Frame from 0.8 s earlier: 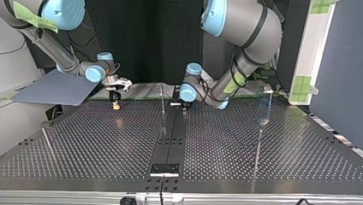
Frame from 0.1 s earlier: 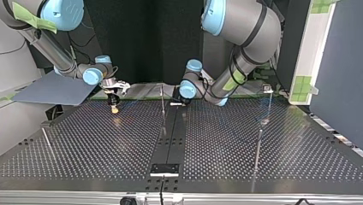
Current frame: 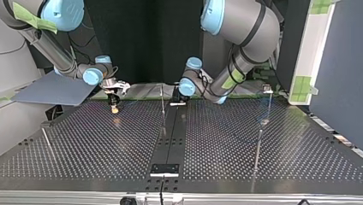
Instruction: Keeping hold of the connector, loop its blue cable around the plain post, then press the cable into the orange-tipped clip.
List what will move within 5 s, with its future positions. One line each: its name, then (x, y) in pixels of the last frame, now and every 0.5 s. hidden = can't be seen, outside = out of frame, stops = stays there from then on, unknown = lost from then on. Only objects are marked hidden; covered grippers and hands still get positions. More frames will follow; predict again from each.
robot's left gripper: (182, 102) (179, 98) (175, 99) (170, 97) (168, 84) (165, 87) (164, 84) (165, 83) (170, 86) (180, 83) (188, 75)
robot's right gripper: (116, 109) (117, 108) (117, 108) (118, 108) (118, 107) (119, 107) (119, 107) (119, 106) (120, 106) (121, 106) (123, 105)

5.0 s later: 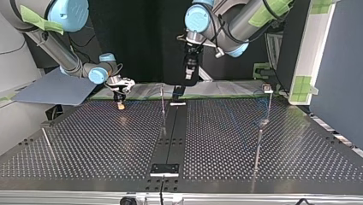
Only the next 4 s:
robot's left gripper: (188, 75) (195, 68) (197, 60) stops

